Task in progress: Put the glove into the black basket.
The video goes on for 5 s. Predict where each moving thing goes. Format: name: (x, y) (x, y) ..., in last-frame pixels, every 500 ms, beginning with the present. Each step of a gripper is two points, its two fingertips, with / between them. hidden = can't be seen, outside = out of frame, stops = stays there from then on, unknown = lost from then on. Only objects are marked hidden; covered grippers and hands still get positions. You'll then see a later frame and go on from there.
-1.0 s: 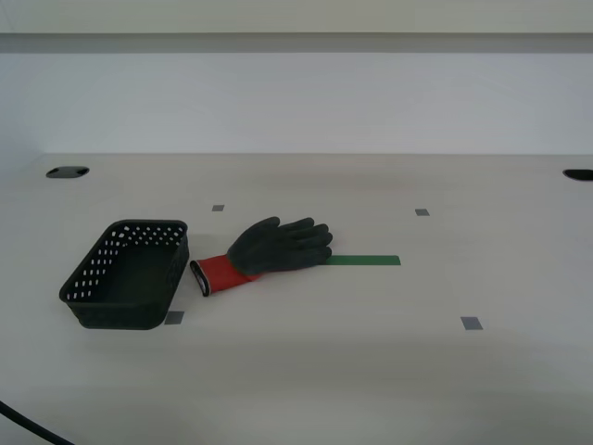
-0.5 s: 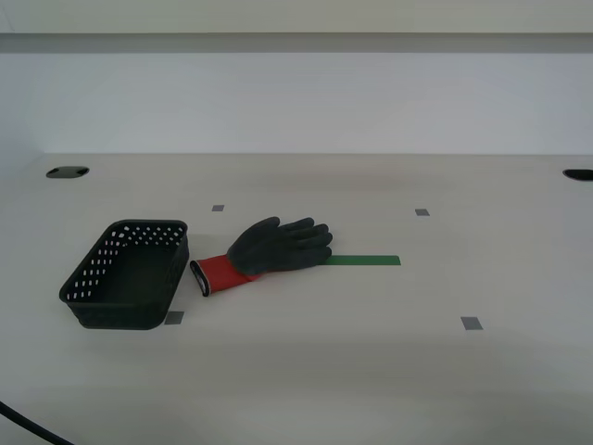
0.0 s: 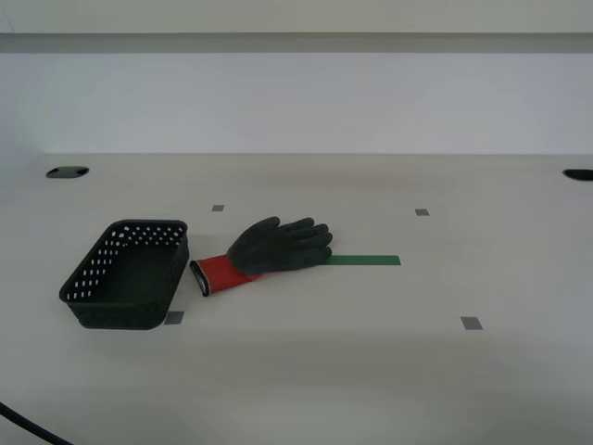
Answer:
black work glove with red cuff: (266, 252) (266, 252) (266, 252) (266, 252) (266, 252) (266, 252) (266, 253) (264, 254) (264, 246) (280, 202) (257, 148)
robot's left gripper: outside (131, 10)/(131, 10) (196, 90)/(196, 90) (221, 127)/(221, 127) (260, 172)/(260, 172) (276, 221)/(281, 222) (254, 223)/(279, 232) (252, 248)/(278, 256) (262, 249)/(262, 249) (273, 197)/(273, 197) (270, 118)/(271, 118)

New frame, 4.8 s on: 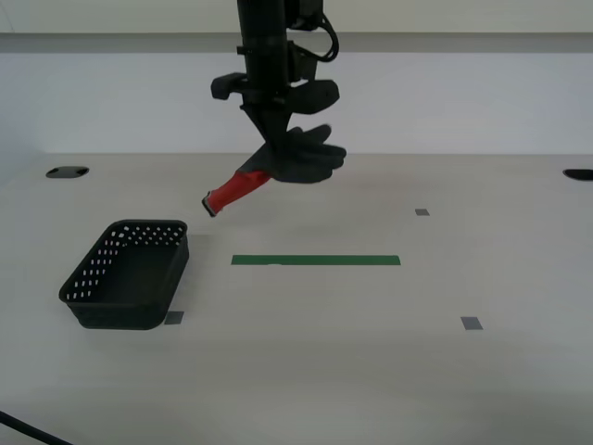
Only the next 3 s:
black work glove with red cuff: (283, 165) (214, 119) (119, 97) (119, 151) (119, 205) (136, 248) (142, 258)
robot's left gripper: (277, 150)/(277, 150) (241, 80)/(241, 80) (120, 76)/(120, 76) (102, 177)/(102, 177) (117, 210)/(117, 210) (104, 192)/(132, 196) (117, 193)/(118, 193)

